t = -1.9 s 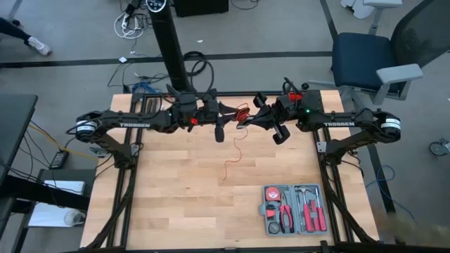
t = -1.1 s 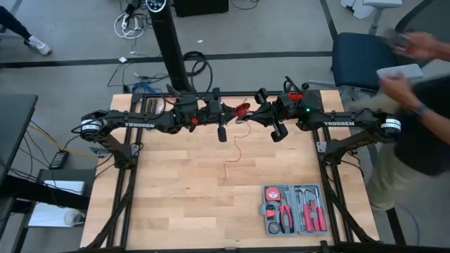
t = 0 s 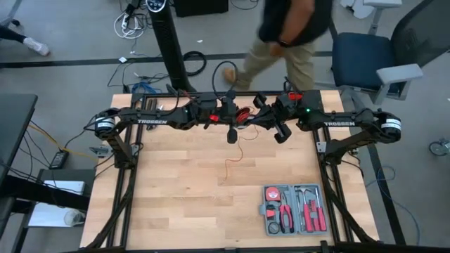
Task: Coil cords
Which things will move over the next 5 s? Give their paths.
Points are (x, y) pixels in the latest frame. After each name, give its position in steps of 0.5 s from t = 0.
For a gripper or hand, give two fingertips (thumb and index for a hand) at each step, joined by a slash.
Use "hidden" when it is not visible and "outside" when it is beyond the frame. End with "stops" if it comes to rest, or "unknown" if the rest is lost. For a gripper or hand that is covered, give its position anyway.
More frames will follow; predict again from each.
spool of red wire: (243, 116) (248, 105) (257, 103) (266, 104) (267, 107) (263, 114) (259, 122) (254, 134) (250, 140) (245, 144) (240, 149)
robot's left gripper: (255, 117)/(255, 117) (246, 123)/(246, 123) (234, 125)/(234, 125) (233, 122)/(233, 122) (225, 128)/(225, 128) (214, 128)/(214, 128) (219, 109)/(219, 109) (229, 101)/(229, 101) (237, 94)/(237, 94) (239, 94)/(239, 94) (243, 97)/(243, 97)
robot's right gripper: (250, 120)/(250, 120) (254, 107)/(254, 107) (265, 104)/(265, 104) (271, 105)/(271, 105) (272, 111)/(272, 111) (270, 113)/(270, 113) (265, 123)/(265, 123) (260, 135)/(260, 135) (256, 139)/(256, 139) (249, 146)/(249, 146) (248, 149)/(247, 149)

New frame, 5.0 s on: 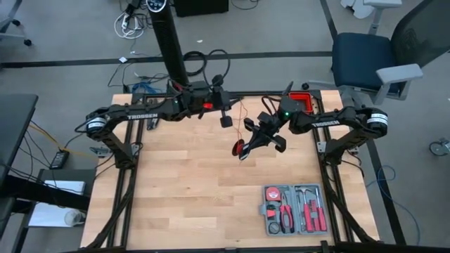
spool of red wire: (240, 149) (244, 145) (246, 141) (246, 136) (246, 130) (245, 122) (243, 114) (240, 112) stops
robot's left gripper: (243, 97)/(243, 97) (244, 110)/(244, 110) (242, 118)/(242, 118) (243, 118)/(243, 120) (238, 122)/(238, 124) (228, 122)/(228, 124) (241, 118)/(242, 120) (244, 115)/(245, 121) (249, 117)/(250, 123) (248, 124)/(249, 130) (247, 125)/(248, 130)
robot's right gripper: (248, 149)/(247, 149) (252, 145)/(252, 145) (254, 141)/(254, 141) (253, 140)/(253, 140) (252, 130)/(252, 130) (254, 121)/(253, 121) (252, 117)/(252, 117) (246, 115)/(246, 115) stops

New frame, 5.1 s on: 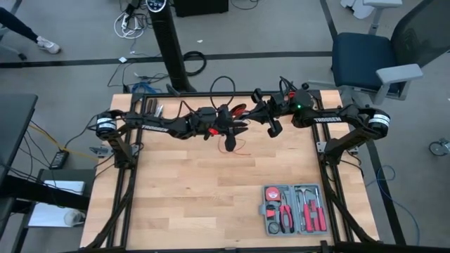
spool of red wire: (239, 112) (239, 115) (239, 121) (240, 125) (243, 119) (246, 122) (244, 133) (243, 139) (243, 139) (242, 138) (241, 131)
robot's left gripper: (247, 125)/(248, 129) (242, 131)/(242, 131) (227, 131)/(227, 131) (223, 131)/(223, 131) (221, 137)/(221, 137) (219, 141)/(219, 141) (229, 124)/(229, 124) (242, 124)/(242, 124) (245, 130)/(245, 130) (249, 135)/(249, 135) (246, 141)/(246, 141)
robot's right gripper: (245, 116)/(245, 115) (246, 117)/(246, 117) (246, 121)/(246, 121) (245, 125)/(245, 125) (249, 119)/(249, 119) (252, 121)/(252, 121) (251, 133)/(251, 133) (250, 141)/(250, 141) (250, 138)/(250, 138) (250, 136)/(250, 136) (248, 129)/(248, 129)

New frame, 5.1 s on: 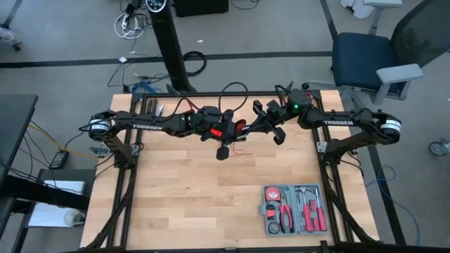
spool of red wire: (240, 129) (245, 129) (246, 129) (247, 129) (250, 130) (251, 127) (249, 121) (247, 118) (244, 116) (243, 116) (241, 110)
robot's left gripper: (245, 141)/(245, 141) (240, 141)/(240, 141) (238, 138)/(238, 138) (238, 131)/(238, 134) (235, 135)/(234, 138) (239, 131)/(239, 134) (234, 118)/(235, 121) (235, 115)/(236, 120) (237, 112)/(238, 117) (237, 116)/(237, 116) (236, 108)/(236, 108)
robot's right gripper: (247, 128)/(247, 128) (252, 127)/(252, 127) (255, 133)/(255, 133) (253, 133)/(253, 133) (257, 131)/(257, 131) (261, 129)/(261, 129) (255, 125)/(255, 125) (254, 120)/(254, 120) (248, 121)/(248, 121) (247, 123)/(247, 122) (261, 108)/(262, 104)

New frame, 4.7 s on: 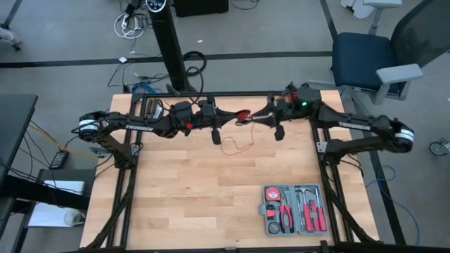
spool of red wire: (243, 117) (240, 105) (240, 104) (239, 101) (238, 97) (238, 98) (238, 104) (239, 111) (241, 113) (240, 108) (240, 104)
robot's left gripper: (237, 116)/(238, 116) (234, 103)/(234, 103) (233, 100)/(233, 100) (234, 102)/(234, 102) (232, 97)/(232, 97) (232, 96)/(232, 96) (232, 102)/(232, 102) (235, 110)/(235, 110) (236, 111)/(236, 111) (237, 109)/(237, 109) (234, 101)/(234, 101)
robot's right gripper: (251, 121)/(250, 117) (259, 113)/(260, 108) (252, 119)/(254, 115) (249, 112)/(251, 108) (246, 111)/(246, 111) (231, 113)/(231, 113) (232, 109)/(232, 109) (249, 109)/(249, 108) (248, 119)/(249, 116) (253, 129)/(254, 126) (253, 132)/(253, 129)

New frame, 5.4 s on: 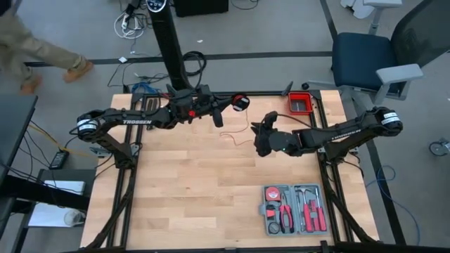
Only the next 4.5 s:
hand on the left: outside outside outside outside outside outside outside (287, 34)/(283, 38) (290, 35)/(286, 39) (330, 25)/(326, 27)
hand on the right: outside outside outside outside outside outside outside (317, 8)/(309, 18) (326, 18)/(317, 25) (375, 15)/(365, 19)
robot's right gripper: (252, 127)/(252, 123) (249, 122)/(252, 116) (247, 123)/(249, 117) (246, 121)/(246, 121) (235, 120)/(235, 120) (232, 115)/(232, 115) (234, 113)/(234, 113) (234, 106)/(234, 106) (247, 106)/(247, 106) (250, 110)/(250, 110)

